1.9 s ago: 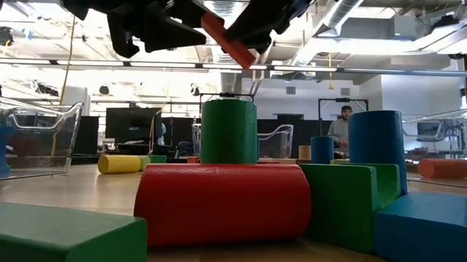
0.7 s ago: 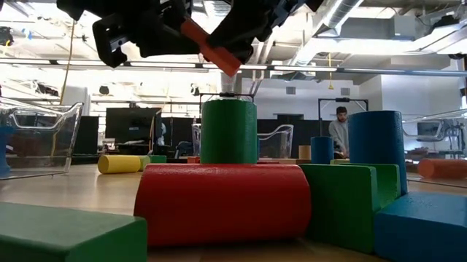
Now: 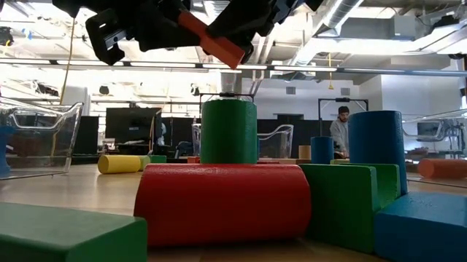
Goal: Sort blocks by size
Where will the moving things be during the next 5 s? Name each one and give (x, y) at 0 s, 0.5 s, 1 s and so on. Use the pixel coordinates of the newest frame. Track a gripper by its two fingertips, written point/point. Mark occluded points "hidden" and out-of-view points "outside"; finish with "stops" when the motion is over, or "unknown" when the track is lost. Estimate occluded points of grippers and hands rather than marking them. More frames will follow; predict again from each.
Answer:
orange flat block: (211, 40) (217, 51) (215, 51) (214, 61) (214, 68) hidden hidden hidden hidden hidden hidden
robot's left gripper: (202, 34)/(195, 40) (204, 30)/(191, 41) (204, 29)/(199, 33) (204, 37)/(201, 41) (215, 59)/(214, 62) (211, 73)/(211, 74) (232, 92)/(232, 92) (226, 121)/(227, 122) (225, 121)/(227, 122) (225, 86)/(225, 85) (199, 42)/(193, 36)
robot's right gripper: (210, 39)/(206, 54) (213, 46)/(210, 61) (210, 40)/(207, 56) (227, 55)/(222, 74) (283, 91)/(273, 105) (327, 79)/(303, 96) (371, 63)/(332, 84) (392, 28)/(357, 43) (375, 9)/(349, 24) (376, 14)/(352, 28) (368, 18)/(347, 30)

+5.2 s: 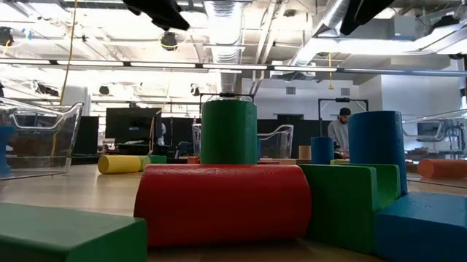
blue cylinder: (322, 155) (322, 155) (322, 155) (322, 155) (322, 155) (321, 155) (319, 155) (319, 155) (321, 155) (319, 136) (324, 84)
robot's left gripper: (184, 26)/(175, 19) (136, 22)/(120, 13) outside outside outside outside outside outside outside outside outside
robot's right gripper: (361, 22)/(343, 33) (352, 22)/(336, 34) (335, 61)/(324, 66) (313, 75)/(307, 77) (323, 123)/(318, 118) (323, 147)/(319, 140) (315, 147)/(313, 142) (315, 148)/(313, 144) (316, 147)/(314, 144) (312, 126)/(308, 125) (322, 58)/(313, 64)

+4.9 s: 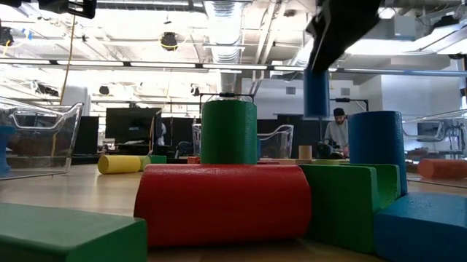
blue cylinder: (317, 93) (351, 45) (400, 46) (433, 42) (455, 33) (466, 17) hidden hidden hidden hidden (456, 169)
robot's left gripper: outside outside outside (76, 10)/(40, 0) (97, 36)/(67, 31) (98, 36)/(67, 31) (101, 37)/(72, 34) (109, 42)/(82, 38) (109, 40)/(82, 36) stops
robot's right gripper: (317, 72)/(309, 76) (352, 27)/(341, 36) (405, 36)/(394, 40) (432, 21)/(417, 29) (456, 11)/(438, 21) outside outside outside outside outside outside

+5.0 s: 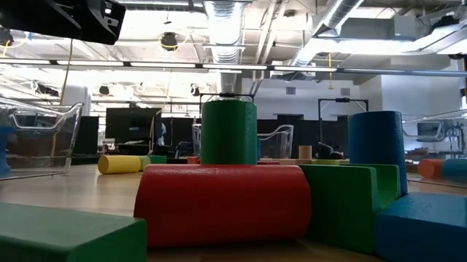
robot's left gripper: (110, 38)/(83, 34) (110, 38)/(83, 34) (111, 36)/(84, 31) (111, 36)/(85, 31) (111, 35)/(85, 31) (116, 39)/(90, 35) (138, 87)/(110, 88) (124, 104)/(81, 92) (123, 44)/(70, 17) (88, 57)/(21, 24) (158, 43)/(122, 23)
robot's right gripper: outside outside/(449, 31) outside/(413, 5) outside outside outside outside outside outside outside outside

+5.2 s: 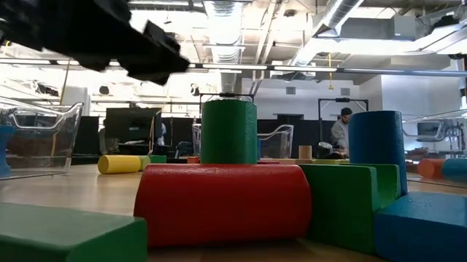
red arch block: (247, 172) (247, 172) (247, 172) (247, 172) (236, 152) (219, 119) (202, 85) (187, 49) hidden hidden hidden
green arch block: (349, 206) (349, 206) (363, 207) (398, 210) (412, 212) stops
robot's left gripper: (184, 68)/(160, 57) (210, 143)/(189, 143) (225, 156)/(195, 158) (248, 180)/(227, 185) (236, 192)/(223, 197) (218, 158)/(205, 159) (209, 103)/(195, 99) (170, 7)/outside outside outside outside

